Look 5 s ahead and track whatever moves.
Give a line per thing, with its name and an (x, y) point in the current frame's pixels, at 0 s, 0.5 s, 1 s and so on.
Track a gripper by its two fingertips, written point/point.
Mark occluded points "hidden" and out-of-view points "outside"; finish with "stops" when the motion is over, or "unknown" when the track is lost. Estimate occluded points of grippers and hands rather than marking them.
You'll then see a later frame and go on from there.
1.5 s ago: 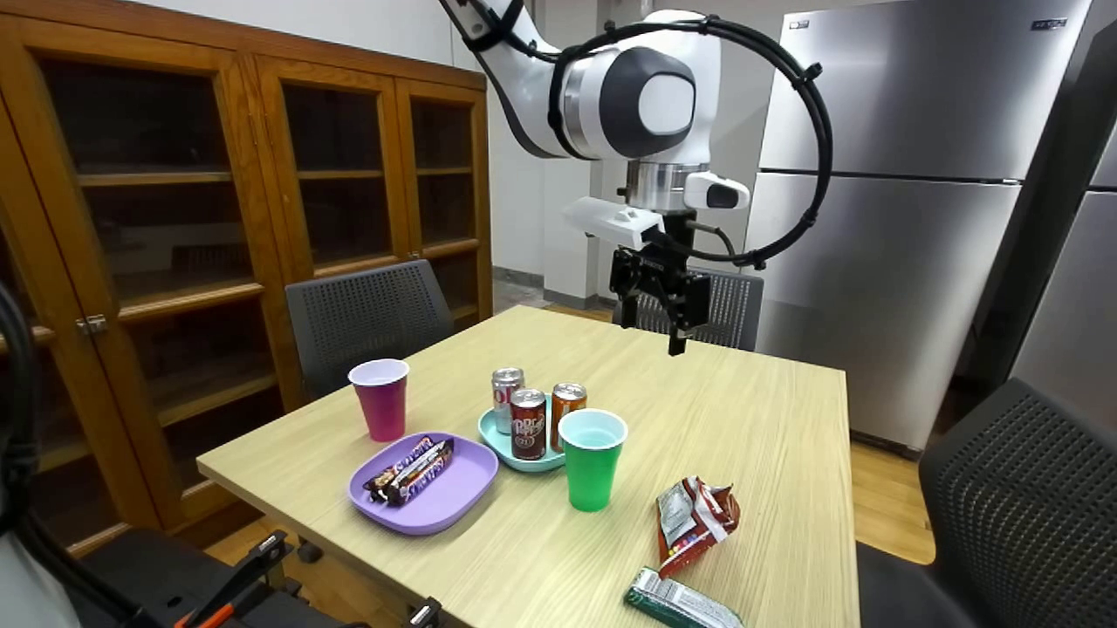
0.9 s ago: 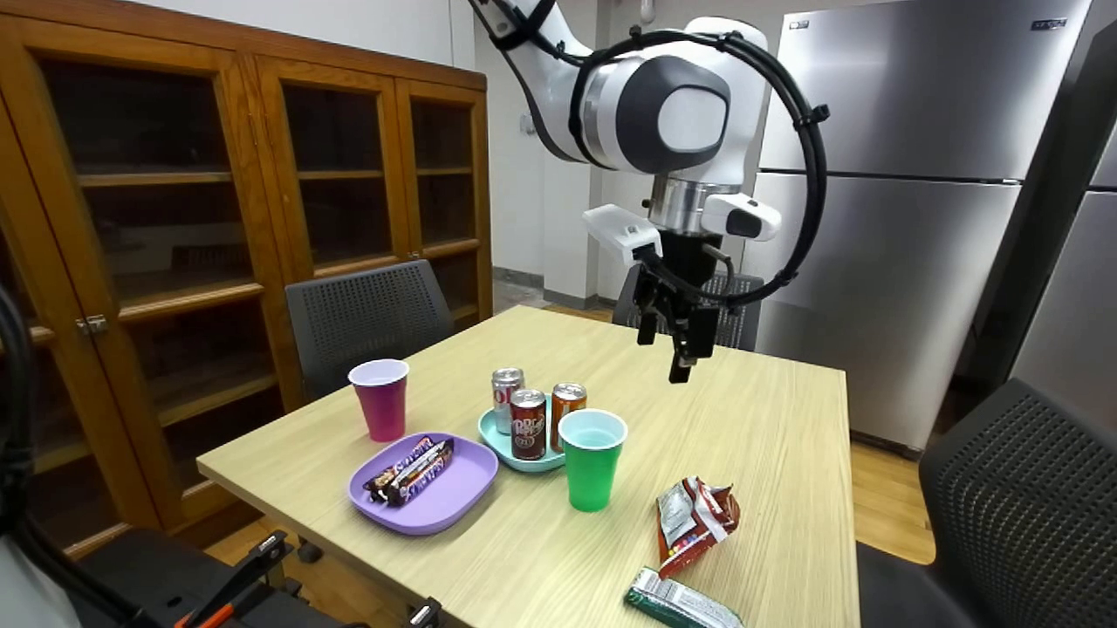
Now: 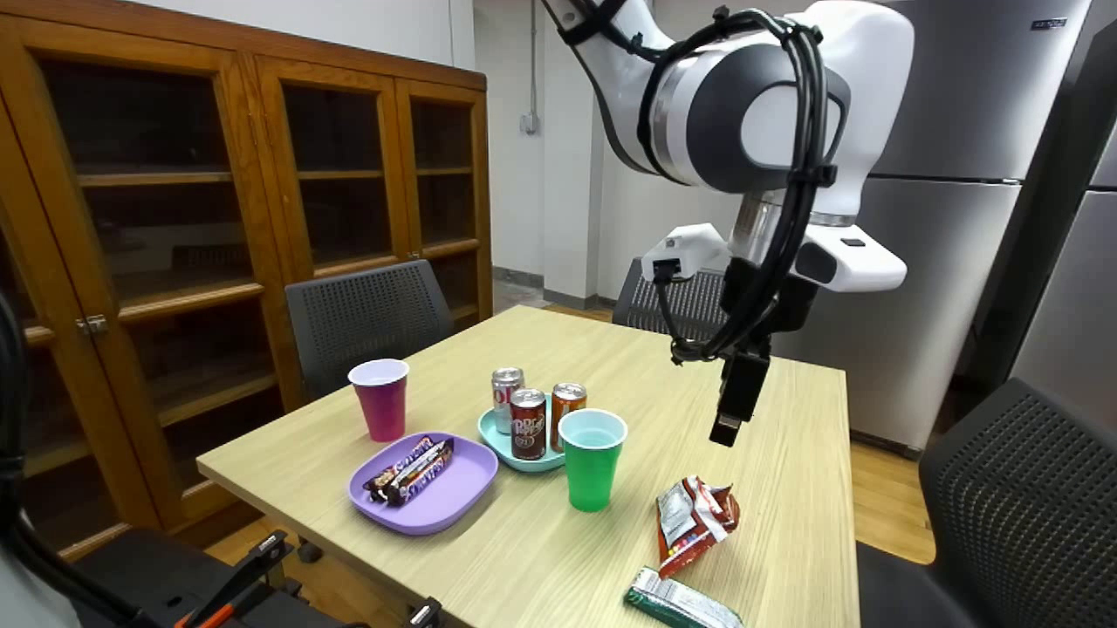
red chip bag: (693, 522) (693, 522) (693, 522) (692, 522) (691, 523) (680, 520) (668, 517) stops
gripper: (725, 445)/(728, 400) (722, 487)/(735, 441) (717, 529)/(736, 480) (717, 559)/(738, 509) (720, 584)/(741, 531) (715, 611)/(736, 556) (702, 626)/(723, 571) outside/(710, 580) outside/(692, 580) outside/(686, 586) outside/(681, 605)

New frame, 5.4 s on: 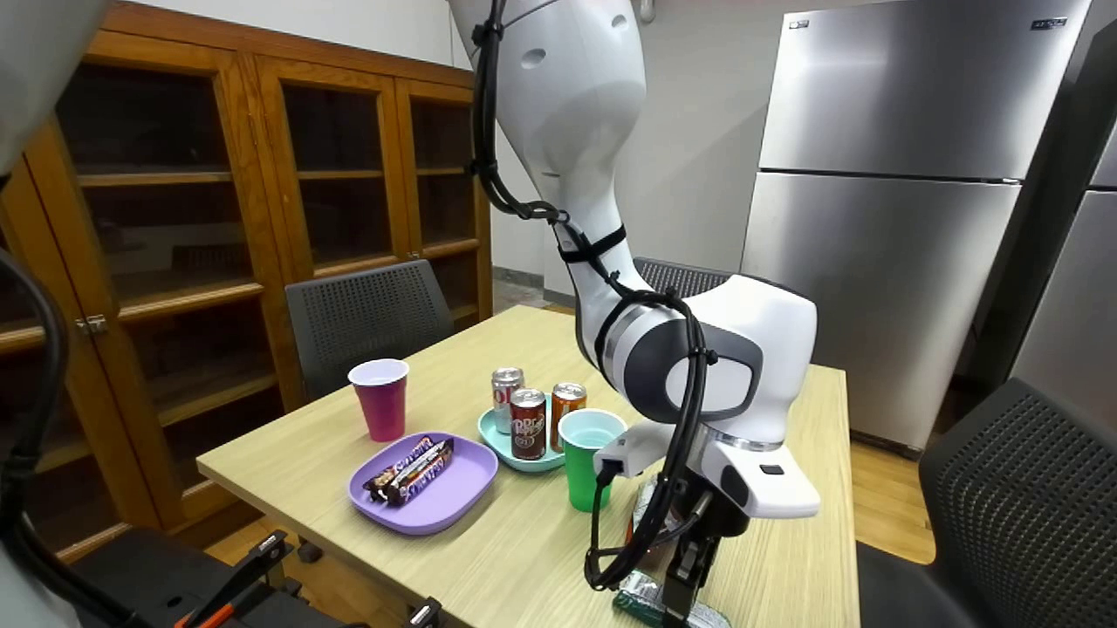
green wrapped snack bar: (672, 605) (693, 580) (694, 527) (657, 480) (606, 460) (553, 453) (507, 452) (468, 453) (452, 460) (437, 466) (432, 470)
gripper: outside/(680, 609) (696, 597)/(700, 573) (703, 539)/(701, 513) (667, 493)/(658, 469) (616, 470)/(604, 450) (567, 460)/(551, 442) (518, 451)/(499, 436) (484, 451)/(462, 440) (455, 459)/(431, 449) stops

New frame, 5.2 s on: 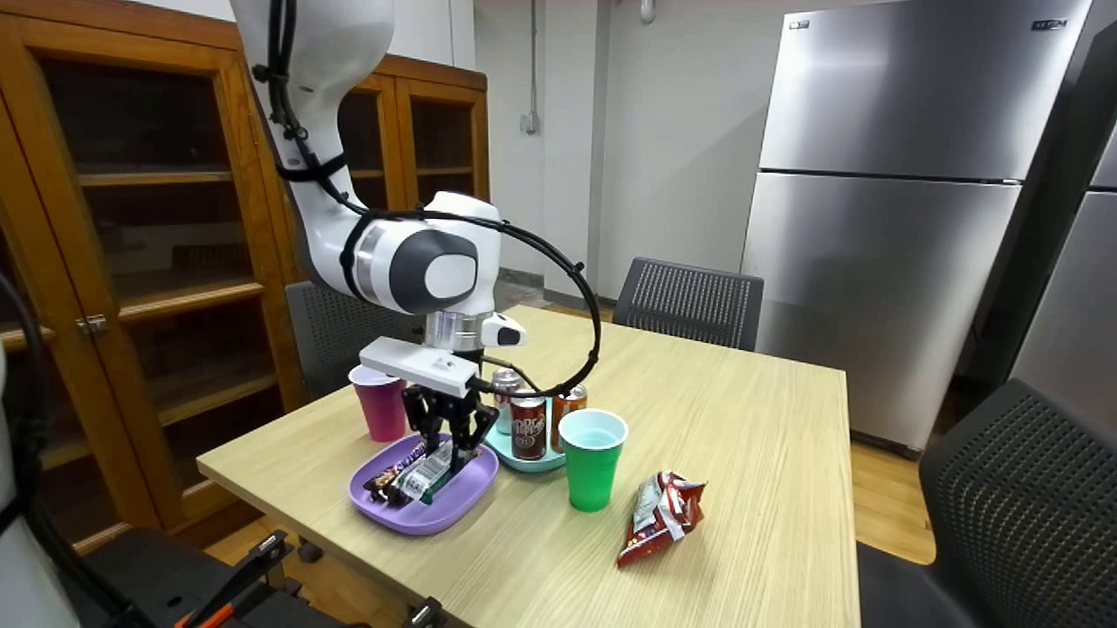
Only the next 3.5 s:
gripper: (455, 467)/(432, 460) (469, 470)/(429, 458) (493, 456)/(439, 437) (507, 439)/(452, 417) (522, 418)/(466, 394) (533, 399)/(475, 374) stops

